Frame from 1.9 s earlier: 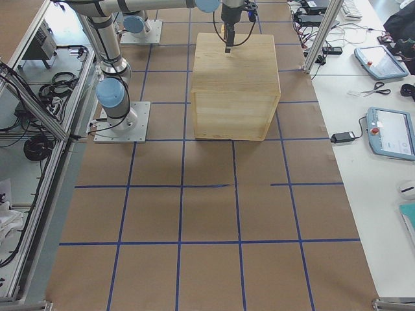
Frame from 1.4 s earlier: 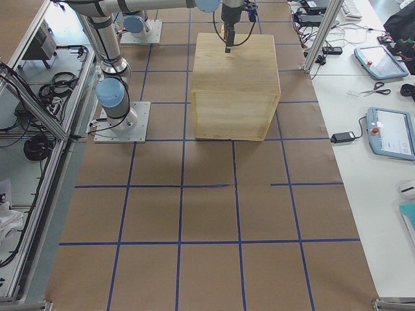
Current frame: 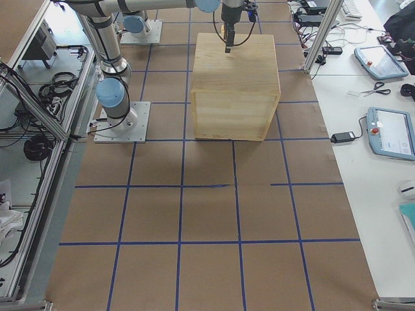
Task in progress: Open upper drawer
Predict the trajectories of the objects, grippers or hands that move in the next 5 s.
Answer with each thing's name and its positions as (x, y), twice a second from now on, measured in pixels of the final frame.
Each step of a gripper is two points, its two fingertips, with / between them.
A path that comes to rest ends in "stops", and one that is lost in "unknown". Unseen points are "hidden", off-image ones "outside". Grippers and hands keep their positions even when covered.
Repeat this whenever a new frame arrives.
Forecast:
robot's left gripper: outside outside outside/(229, 1) (231, 8)/(234, 15) (232, 18)/(235, 25) (233, 28)/(235, 34) (233, 31)/(235, 37) (233, 36)/(235, 42) (233, 39)/(235, 45) stops

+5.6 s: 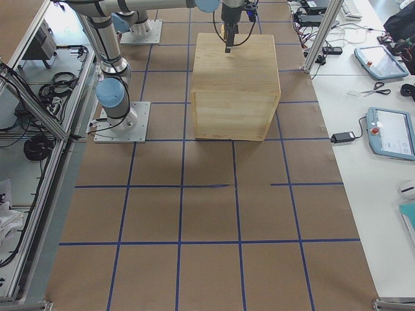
wooden upper drawer: hidden hidden (235, 63) (235, 61) (235, 58) (235, 57) (235, 55) (235, 53) (235, 50) (235, 46) (235, 45)
robot's left gripper: (235, 39)/(237, 46) (236, 37)/(239, 44) (239, 33)/(241, 40) (240, 32)/(242, 39) (241, 30)/(243, 38) (242, 29)/(243, 37) (244, 27)/(245, 34) (245, 25)/(246, 33) (247, 24)/(246, 32) (248, 19)/(248, 27) (248, 15)/(248, 23)

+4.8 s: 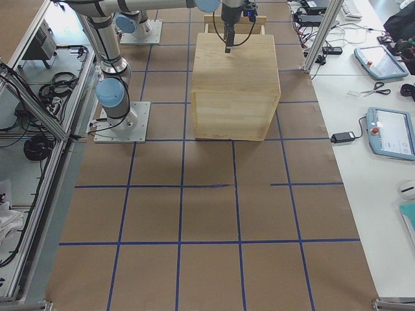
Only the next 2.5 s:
robot's left gripper: (248, 16)/(248, 24) (247, 14)/(247, 22) outside/(246, 3) outside outside outside

